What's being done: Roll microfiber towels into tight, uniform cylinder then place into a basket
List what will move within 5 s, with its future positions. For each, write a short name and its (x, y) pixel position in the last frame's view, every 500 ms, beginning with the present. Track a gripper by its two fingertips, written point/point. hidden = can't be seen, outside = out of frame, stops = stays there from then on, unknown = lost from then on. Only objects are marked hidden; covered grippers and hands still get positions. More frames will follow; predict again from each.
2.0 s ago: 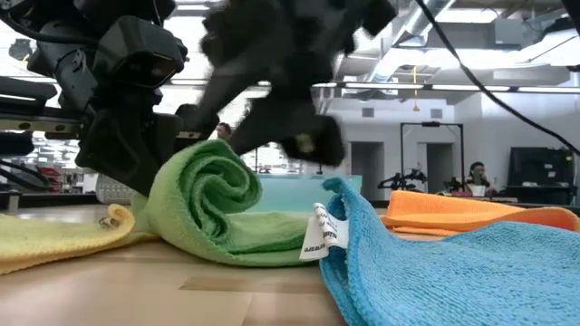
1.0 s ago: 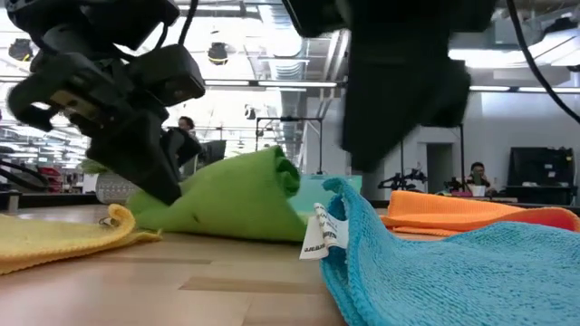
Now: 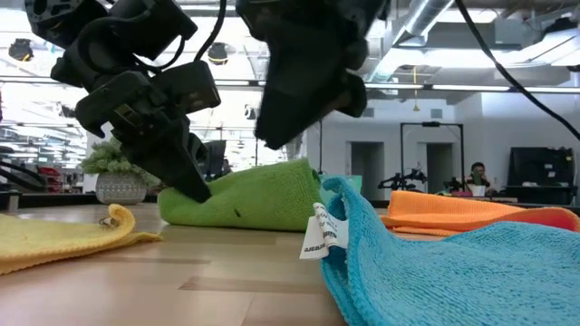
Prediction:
green microfiber towel: (246, 197) (246, 197) (246, 197) (246, 197) (243, 200) (241, 203) (238, 206) (226, 209) (214, 212) stops
robot's left gripper: (210, 201)/(210, 200) (210, 201)/(210, 201) (210, 201)/(209, 201) (210, 201)/(209, 201) (208, 202)/(207, 201) (216, 202)/(210, 201) (225, 185)/(218, 178) (214, 127)/(200, 121) (169, 131)/(140, 128) (163, 174)/(126, 178) (162, 189)/(101, 200)
robot's right gripper: (260, 138)/(272, 148) (253, 132)/(276, 150) (276, 162)/(290, 167) (262, 160)/(279, 164) (260, 230)/(282, 224) (276, 241)/(287, 238) (270, 242)/(275, 241) (236, 239)/(241, 241) (211, 226)/(219, 230) (193, 214)/(201, 219) (186, 207)/(194, 212)

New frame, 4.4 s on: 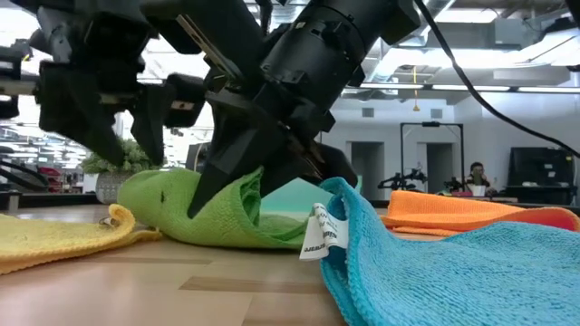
green microfiber towel: (209, 211) (211, 212) (212, 213) (215, 213) (214, 212) (217, 208) (225, 203) (233, 199) (237, 199) (240, 200) (244, 201)
robot's left gripper: (161, 163)/(128, 165) (161, 175)/(99, 184) (199, 207)/(155, 227) (185, 209)/(156, 222) (169, 215)/(165, 217) (162, 223)/(156, 225) (179, 224)/(175, 225) (193, 211)/(190, 211) (215, 184)/(211, 185) (210, 208)/(205, 209) (212, 202)/(207, 203)
robot's right gripper: (197, 217)/(204, 221) (186, 208)/(194, 213) (173, 196)/(181, 201) (185, 206)/(193, 210) (180, 202)/(198, 214) (165, 142)/(205, 180) (271, 107)/(291, 132) (229, 91)/(244, 112) (252, 103)/(263, 120) (281, 103)/(289, 115) (263, 88)/(282, 117)

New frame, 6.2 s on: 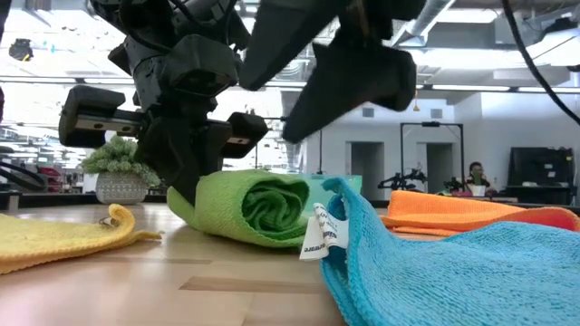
green microfiber towel: (243, 208) (244, 208) (242, 218) (199, 219) (225, 212) (232, 200) (239, 203) (254, 202) (256, 198) (259, 200) (258, 202)
robot's left gripper: (210, 206)/(205, 206) (213, 204)/(208, 205) (221, 203)/(216, 204) (223, 203)/(218, 204) (197, 214)/(193, 215) (192, 208)/(189, 206) (198, 223)/(195, 221) (222, 214)/(221, 211) (223, 200)/(222, 196) (228, 199)/(227, 195) (228, 197)/(228, 193)
robot's right gripper: (242, 95)/(285, 143) (234, 144)/(276, 167) (205, 185)/(257, 215) (194, 195)/(201, 200) (265, 225)/(267, 225) (335, 141)/(336, 142) (310, 129)/(312, 130) (303, 139)/(310, 147) (290, 153)/(305, 161) (273, 187)/(292, 194) (270, 238)/(292, 237)

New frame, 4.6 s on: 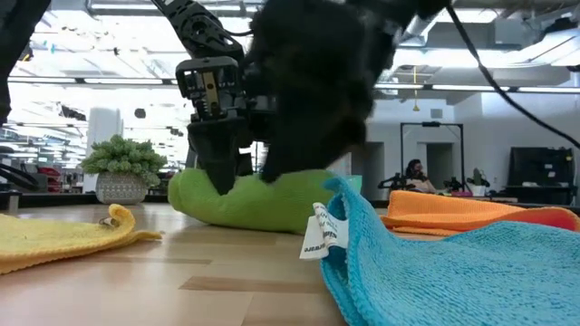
green microfiber towel: (259, 200) (258, 203) (258, 203) (257, 203) (258, 197) (263, 167) (269, 137) (281, 128) (289, 146) (291, 163) (289, 173)
robot's left gripper: (228, 198)/(227, 195) (229, 197)/(229, 193) (241, 201)/(241, 185) (218, 188)/(214, 174) (189, 116)/(183, 102) (169, 86)/(164, 73) (168, 85)/(163, 73) (171, 92)/(171, 84) (179, 92)/(183, 86) (190, 83)/(197, 81) (190, 84)/(197, 82)
robot's right gripper: (266, 191)/(287, 198) (271, 240)/(290, 240) (277, 241)/(281, 242) (271, 240)/(275, 240) (270, 224)/(274, 225) (280, 185)/(283, 185) (284, 127)/(286, 128) (297, 124)/(298, 123) (307, 141)/(307, 139) (300, 155)/(299, 153) (297, 171)/(297, 169)

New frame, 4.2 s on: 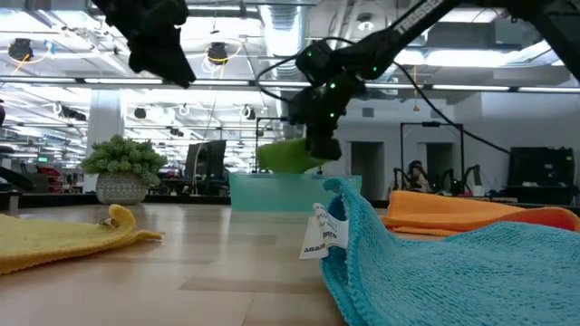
green microfiber towel: (292, 158) (290, 167) (289, 177) (286, 174) (285, 177) (282, 185) (278, 188) (276, 192) stops
robot's right gripper: (306, 144)/(306, 142) (298, 167)/(297, 165) (294, 163)/(293, 161) (297, 152)/(296, 150) (295, 171)/(294, 170) (297, 176)/(297, 175) (294, 175)/(295, 175) (291, 188)/(291, 188) (291, 188)/(291, 188) (288, 182)/(289, 183) (285, 160)/(287, 162)

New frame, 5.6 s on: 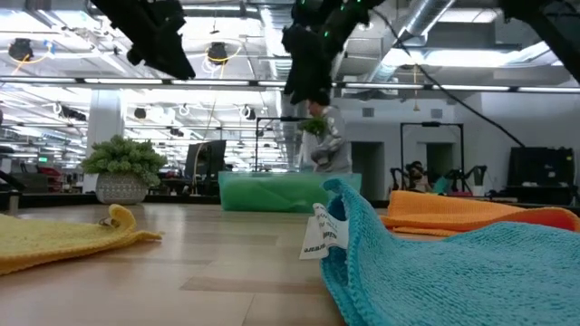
yellow microfiber towel: (60, 239) (60, 239) (60, 239) (60, 239) (59, 239) (60, 237) (70, 230) (94, 230) (98, 234) (98, 234) (118, 234)
robot's left gripper: (186, 78)/(193, 76) (179, 72)/(182, 67) (147, 91)/(140, 80) (55, 137)/(34, 123) outside outside (69, 210)/(57, 218) (172, 205)/(162, 215) (213, 156)/(202, 161) (113, 193)/(106, 203) (167, 206)/(163, 214)
robot's right gripper: (284, 90)/(291, 100) (285, 61)/(294, 72) (262, 42)/(283, 63) (291, 44)/(310, 58) (336, 56)/(339, 61) (342, 58)/(343, 62) (331, 57)/(339, 63) (330, 58)/(340, 65) (330, 58)/(340, 64) (340, 53)/(344, 59) (339, 52)/(344, 58)

